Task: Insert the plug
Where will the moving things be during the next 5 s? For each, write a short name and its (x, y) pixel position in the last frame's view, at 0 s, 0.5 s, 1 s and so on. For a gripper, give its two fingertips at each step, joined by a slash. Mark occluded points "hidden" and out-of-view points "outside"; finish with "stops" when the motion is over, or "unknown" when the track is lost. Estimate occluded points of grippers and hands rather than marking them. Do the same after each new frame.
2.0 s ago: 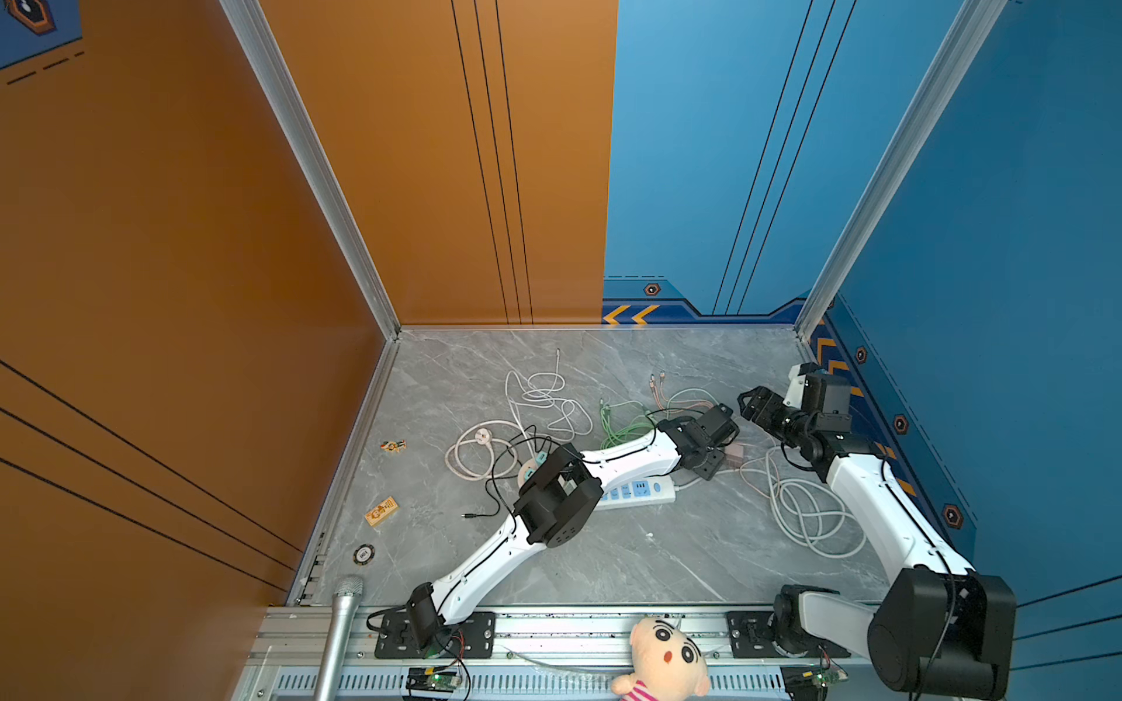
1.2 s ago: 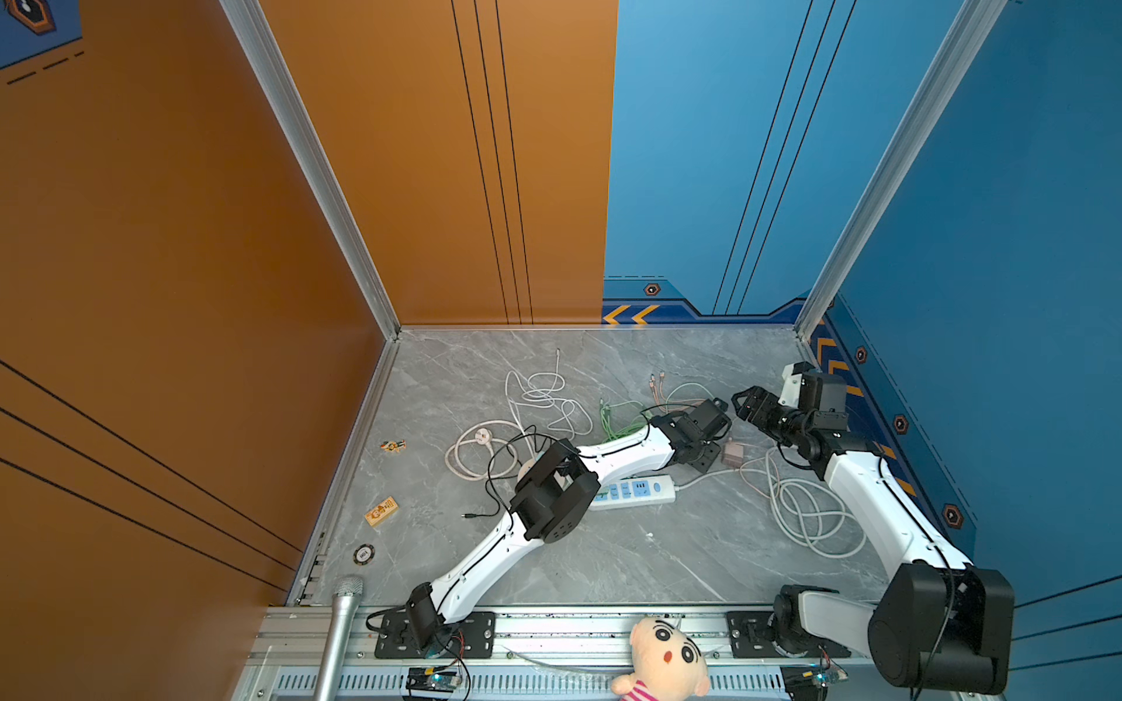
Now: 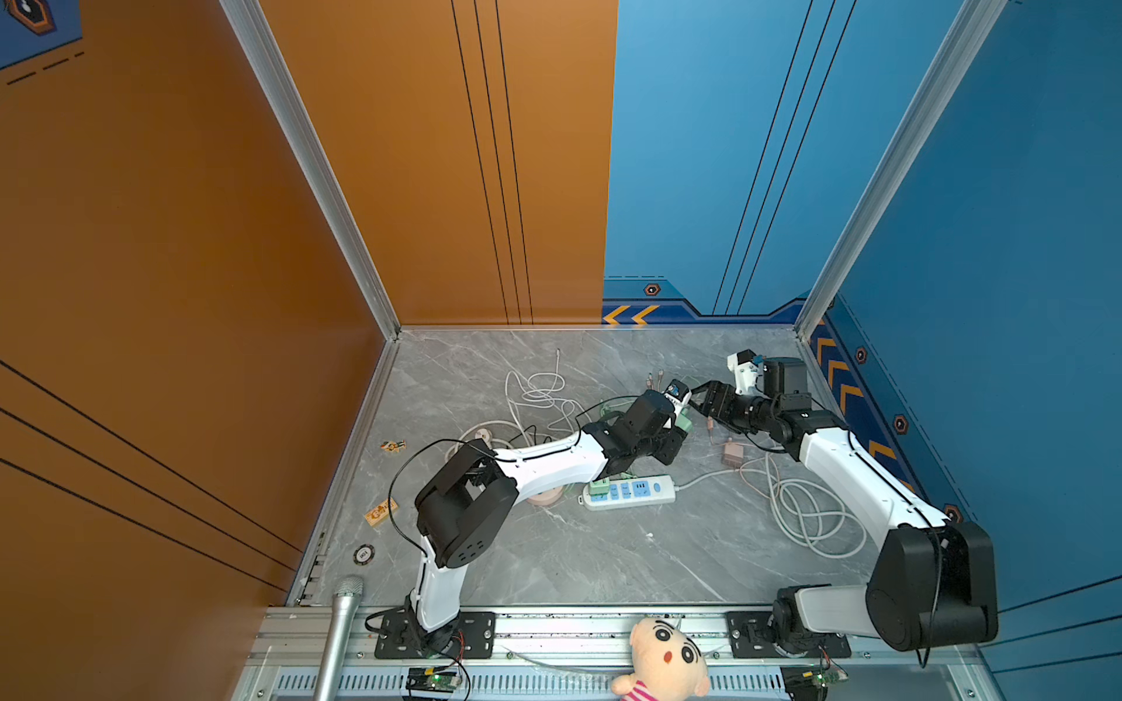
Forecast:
green plug: (684, 422) (666, 410) (666, 408) (661, 410) (661, 410) (667, 409) (673, 409) (679, 412) (685, 412) (690, 409) (695, 406)
robot's left gripper: (668, 424)/(684, 434) (653, 412)/(669, 422) (646, 412)/(662, 422) (645, 411)/(660, 421) (647, 413)/(663, 424) (642, 410)/(666, 427) (613, 395)/(638, 410) (617, 412)/(629, 420) (621, 441)/(639, 453) (619, 443)/(636, 460) (610, 420)/(620, 428)
robot's right gripper: (685, 396)/(705, 408) (669, 402)/(688, 412) (652, 410)/(669, 418) (647, 410)/(661, 416) (648, 412)/(655, 415) (649, 413)/(656, 416) (662, 407)/(671, 408) (668, 411)/(678, 412) (692, 403)/(702, 403) stops

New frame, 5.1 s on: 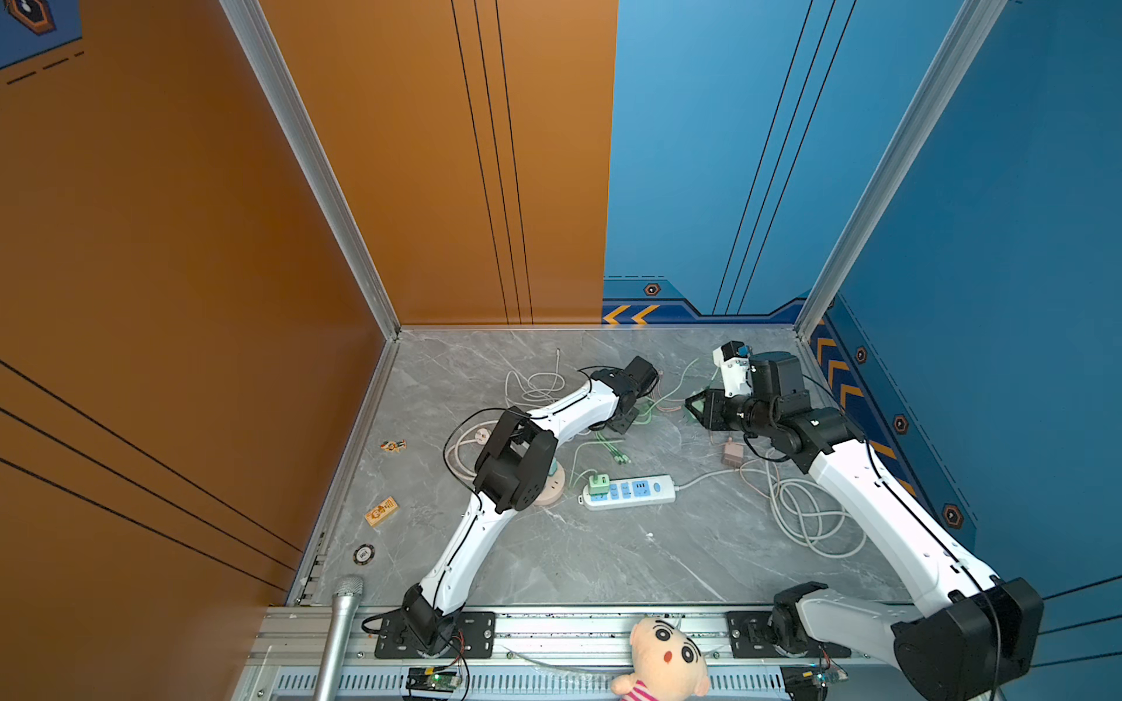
green plug: (696, 405) (677, 420) (661, 435) hidden hidden hidden hidden hidden hidden hidden hidden
robot's left gripper: (603, 410)/(612, 417) (585, 381)/(596, 385) (588, 370)/(602, 375) (567, 375)/(583, 380) (558, 382)/(574, 386) (553, 384)/(570, 387) (551, 382)/(567, 385) (550, 381)/(567, 384) (545, 382)/(563, 384) stops
robot's right gripper: (688, 403)/(698, 403) (670, 415)/(680, 415) (643, 439)/(654, 437) (625, 460)/(636, 456) (623, 472)/(635, 469) (619, 479)/(631, 475) stops

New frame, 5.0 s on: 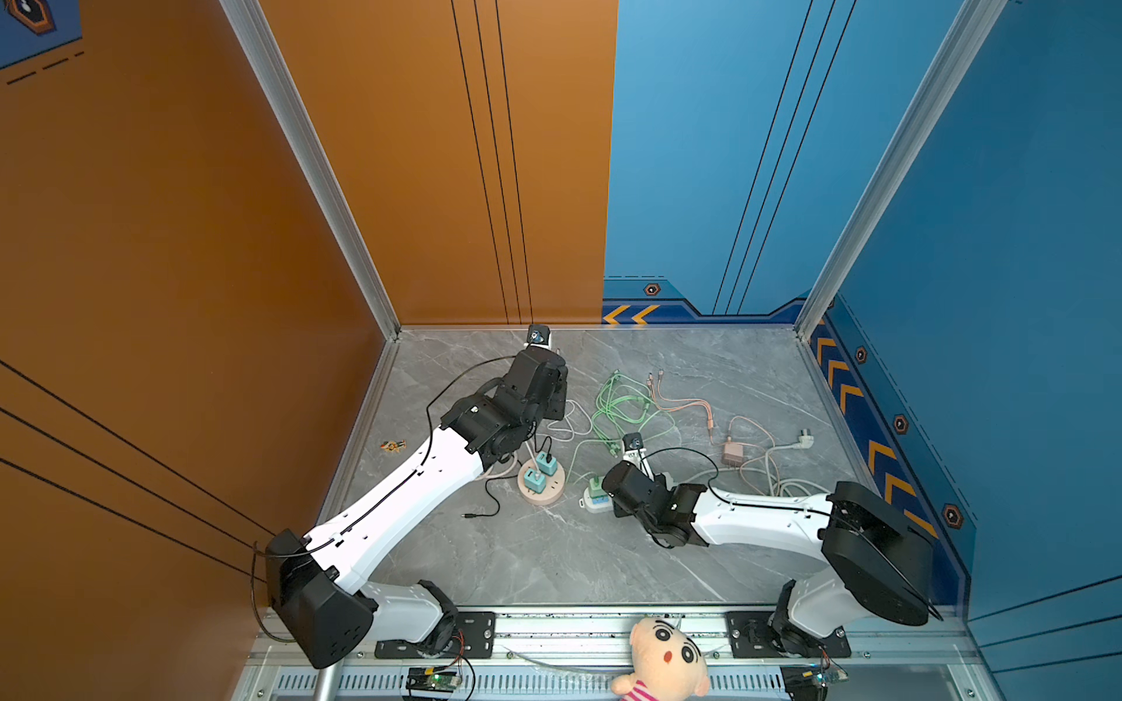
robot's left gripper: (537, 379)/(555, 382) (529, 377)/(548, 379) (530, 377)/(548, 379) (526, 375)/(546, 377) (516, 374)/(536, 375) (510, 377)/(531, 378) (509, 377)/(531, 378) (534, 373)/(559, 376) (610, 386)/(634, 395) (652, 425)/(676, 437) (698, 448)/(725, 460)
robot's right gripper: (620, 481)/(632, 479) (619, 480)/(631, 478) (616, 474)/(628, 472) (616, 473)/(628, 472) (612, 480)/(629, 477) (609, 479)/(632, 474) (614, 485)/(640, 479) (675, 443)/(708, 446) (737, 408)/(766, 425) (738, 417)/(765, 434) (753, 415)/(778, 435)

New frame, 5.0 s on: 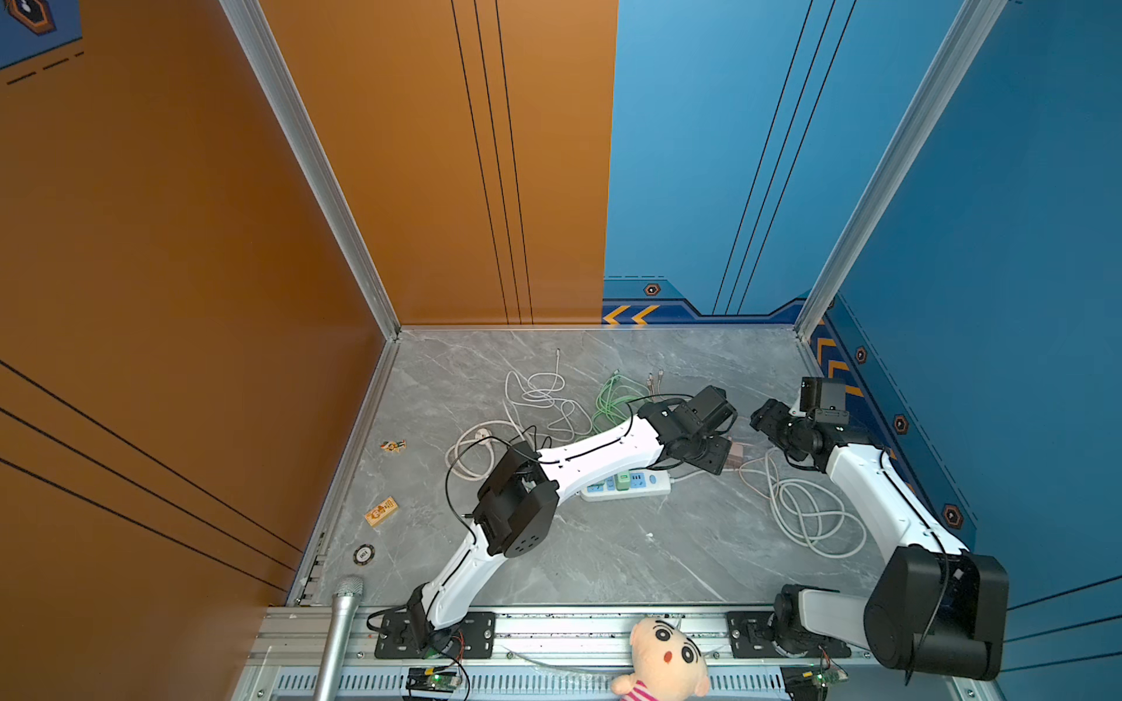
pink plug: (733, 452) hidden hidden hidden hidden hidden hidden hidden hidden hidden (685, 433)
robot's left gripper: (698, 448)/(725, 460) (716, 460)/(746, 468) (718, 460)/(747, 466) (723, 455)/(751, 460) (719, 452)/(746, 456) (719, 453)/(744, 457) (715, 453)/(734, 458) (680, 447)/(697, 454) (683, 435)/(699, 443) (675, 437)/(691, 444) (672, 434)/(687, 440)
robot's right gripper: (753, 415)/(778, 435) (753, 412)/(776, 432) (752, 406)/(774, 426) (753, 405)/(774, 426) (754, 407)/(775, 428) (755, 409)/(775, 430) (749, 405)/(768, 425) (733, 401)/(747, 416) (703, 404)/(713, 412) (708, 430)/(719, 436) (696, 451)/(714, 455)

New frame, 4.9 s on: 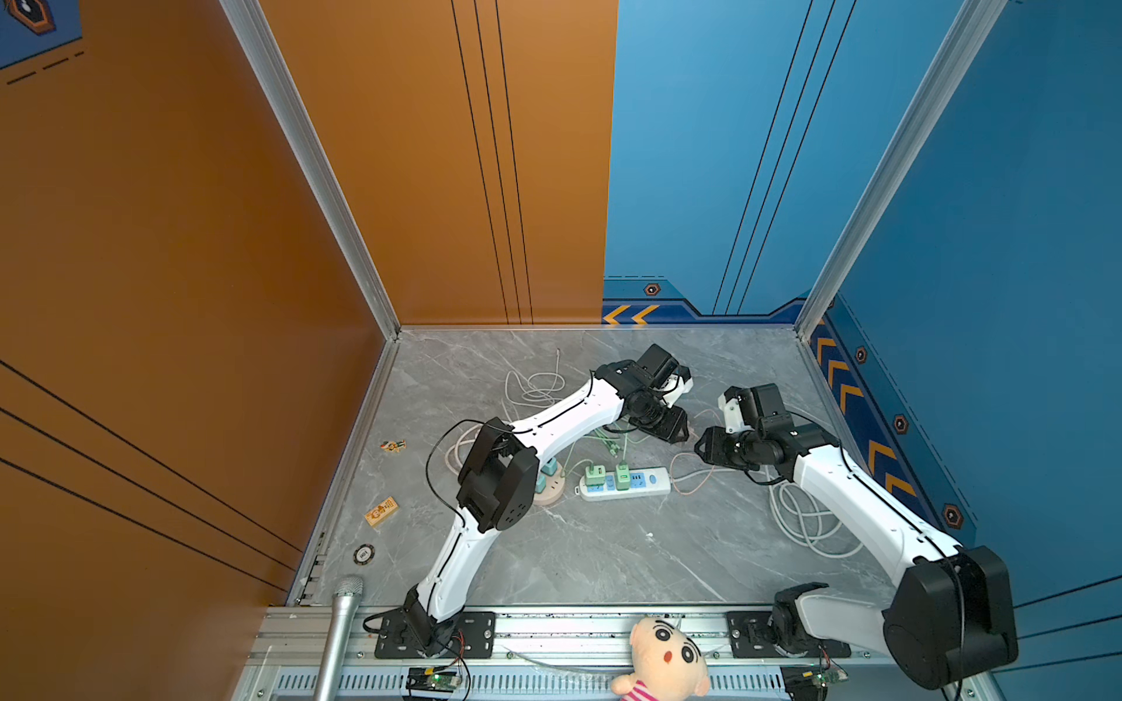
pink plug: (685, 431) (684, 440) (684, 442) (681, 436) (676, 417) (678, 407) stops
robot's left gripper: (672, 432)/(687, 439) (672, 440)/(687, 447) (671, 440)/(686, 447) (666, 445)/(681, 451) (656, 423)/(671, 430) (660, 414)/(675, 420) (669, 408)/(684, 414) stops
robot's right gripper: (696, 449)/(714, 452) (695, 449)/(711, 450) (709, 446)/(710, 446) (769, 414)/(770, 414) (767, 421)/(767, 421) (758, 399)/(773, 407) (758, 373)/(777, 385) (706, 383)/(719, 395) (722, 393)/(740, 404) (722, 388)/(739, 398) (696, 398)/(711, 409)

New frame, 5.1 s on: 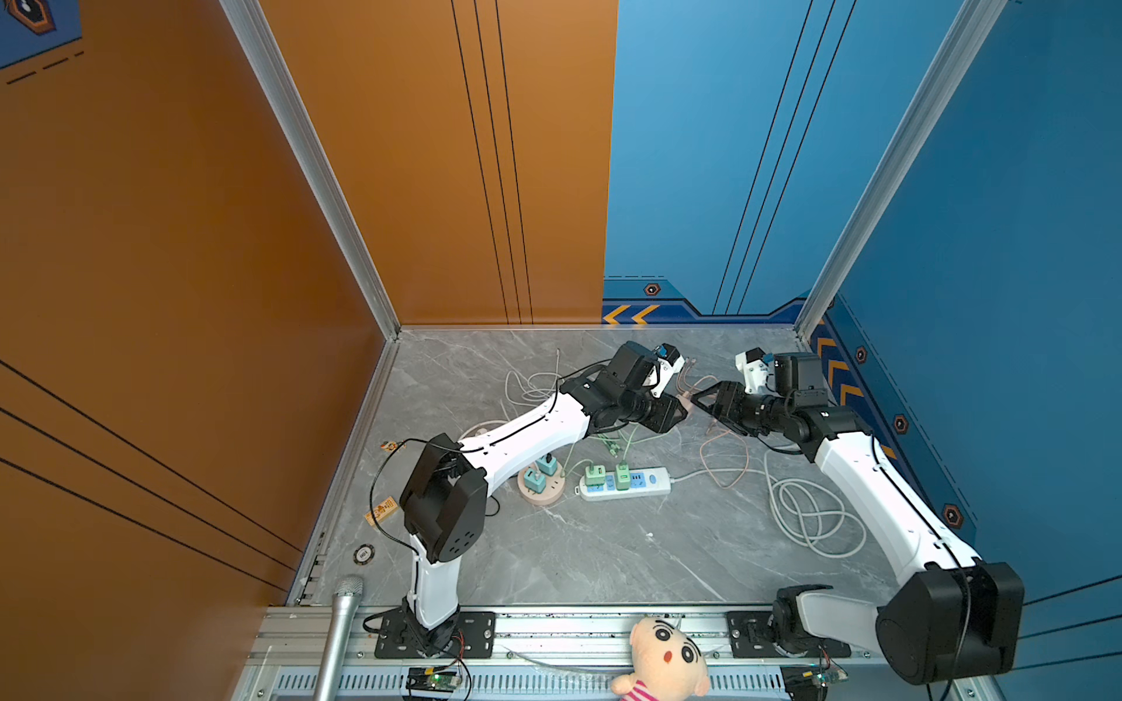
pink plug: (685, 403) (687, 405) (687, 403) (687, 403) (684, 419) (671, 433) (657, 442) (643, 449) (640, 448) (663, 425) (663, 400)
robot's left gripper: (670, 408)/(686, 416) (672, 409)/(688, 417) (672, 409)/(687, 417) (669, 405)/(691, 416) (629, 393)/(655, 405) (593, 386)/(621, 395) (576, 391)/(603, 399) (570, 395)/(596, 402) (592, 401)/(616, 408) (634, 427)/(651, 440) (644, 427)/(659, 442)
robot's right gripper: (693, 399)/(708, 409) (681, 401)/(694, 412) (679, 401)/(685, 407) (679, 399)/(685, 404) (685, 409)/(693, 413) (670, 425)/(679, 423) (649, 455)/(654, 447) (637, 458)/(641, 449) (635, 454)/(638, 445) (665, 426)/(669, 416) (662, 396)/(662, 390)

